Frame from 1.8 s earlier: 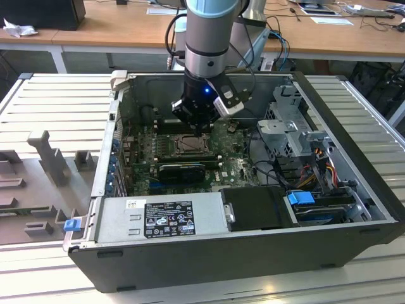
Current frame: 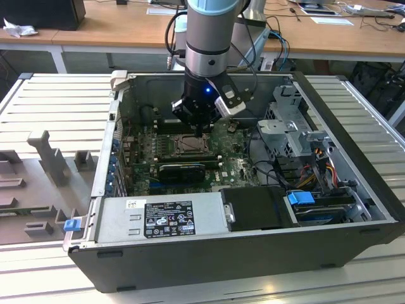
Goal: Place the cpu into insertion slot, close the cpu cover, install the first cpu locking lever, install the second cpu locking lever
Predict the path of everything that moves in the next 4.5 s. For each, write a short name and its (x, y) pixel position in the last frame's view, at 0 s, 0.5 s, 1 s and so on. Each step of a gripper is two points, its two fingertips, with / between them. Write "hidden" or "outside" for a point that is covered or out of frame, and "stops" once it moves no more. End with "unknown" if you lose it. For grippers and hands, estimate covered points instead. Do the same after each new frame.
gripper: (198, 136)/(198, 136) (198, 137)/(198, 137) (199, 144)/(199, 144) (193, 147)/(192, 147) (185, 149)/(185, 149) (185, 152)/(185, 152) (177, 153)/(177, 154) stops

